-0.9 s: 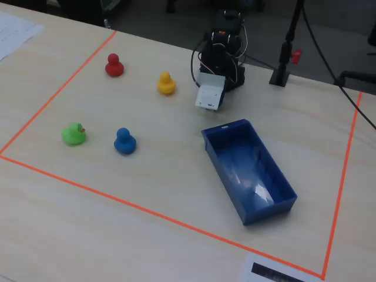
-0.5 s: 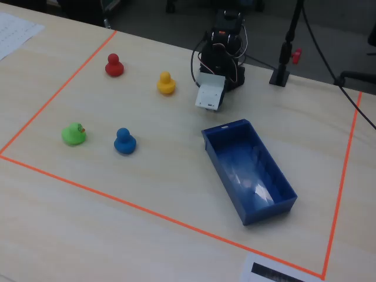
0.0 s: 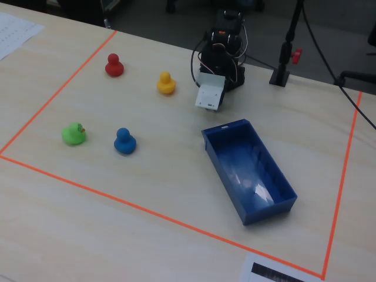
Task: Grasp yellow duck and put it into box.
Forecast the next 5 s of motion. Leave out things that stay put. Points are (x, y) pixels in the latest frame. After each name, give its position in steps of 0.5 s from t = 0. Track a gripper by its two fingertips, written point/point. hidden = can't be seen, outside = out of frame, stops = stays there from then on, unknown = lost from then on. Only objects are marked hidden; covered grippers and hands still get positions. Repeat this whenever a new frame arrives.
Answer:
gripper: (209, 110)/(212, 111) (209, 110)/(212, 111) (209, 110)/(212, 111) (209, 110)/(211, 110) (200, 113)/(200, 113) (141, 89)/(141, 89) (127, 56)/(130, 66) (144, 69)/(149, 83) (142, 73)/(147, 87) (165, 75)/(170, 88) (166, 73)/(171, 87)

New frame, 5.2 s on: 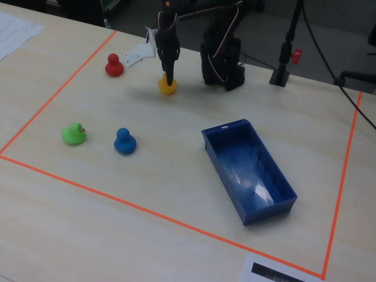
yellow rubber duck: (168, 83) (167, 83) (166, 82) (162, 71) (199, 85) (251, 116) (258, 140) (255, 163) (253, 176) stops
gripper: (165, 73)/(168, 86) (163, 76)/(166, 89) (165, 76)/(167, 81) (161, 67)/(162, 69) (200, 85)/(203, 86) (250, 115)/(254, 115) (256, 156)/(264, 156) (228, 150)/(235, 150) (205, 101)/(205, 101) (207, 109)/(207, 109) (210, 110)/(210, 110)

